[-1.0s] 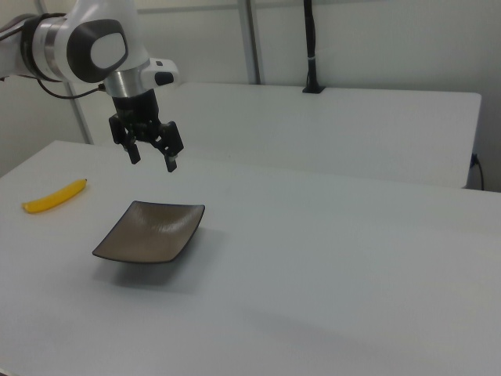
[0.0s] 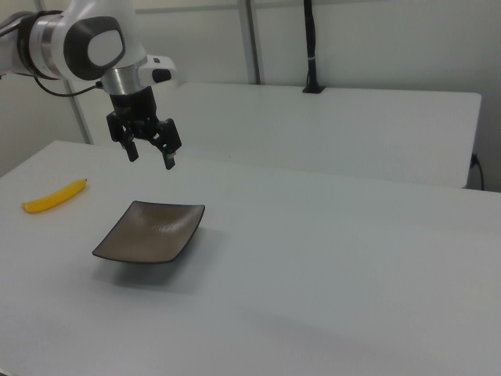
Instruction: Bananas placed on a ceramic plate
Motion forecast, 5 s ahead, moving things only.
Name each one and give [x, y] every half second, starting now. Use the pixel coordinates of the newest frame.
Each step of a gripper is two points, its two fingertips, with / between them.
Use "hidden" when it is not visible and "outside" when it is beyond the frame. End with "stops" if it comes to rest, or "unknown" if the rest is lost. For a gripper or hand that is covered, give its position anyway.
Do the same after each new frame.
gripper: [171, 168]/[137, 161] [167, 169]/[134, 161] [148, 174]/[118, 166] [122, 171]/[94, 161] [91, 175]/[65, 162] [73, 189]/[52, 177] [68, 188]/[51, 174] [64, 199]/[47, 184] [66, 202]/[49, 188] [59, 203]/[49, 195] [60, 201]/[54, 196]

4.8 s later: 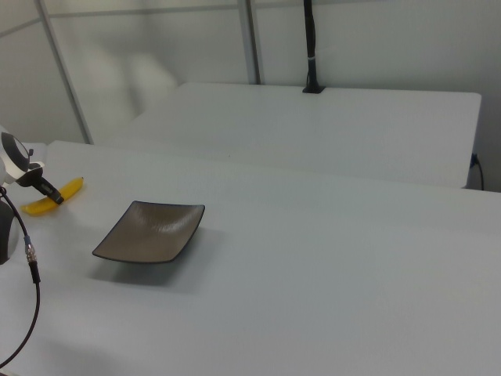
yellow banana: [55, 199] [52, 189] [49, 178] [64, 187] [92, 188] [112, 198] [125, 216] [138, 230] [146, 239] stops
gripper: [59, 201]/[54, 197] [61, 191]/[55, 187] [57, 176]/[50, 172] [70, 187]/[62, 186] [112, 187]/[104, 186] [128, 196]/[119, 196] [148, 207]/[137, 206] [157, 205]/[127, 203] [163, 202]/[132, 198] [170, 187]/[137, 183] [176, 175]/[141, 170]

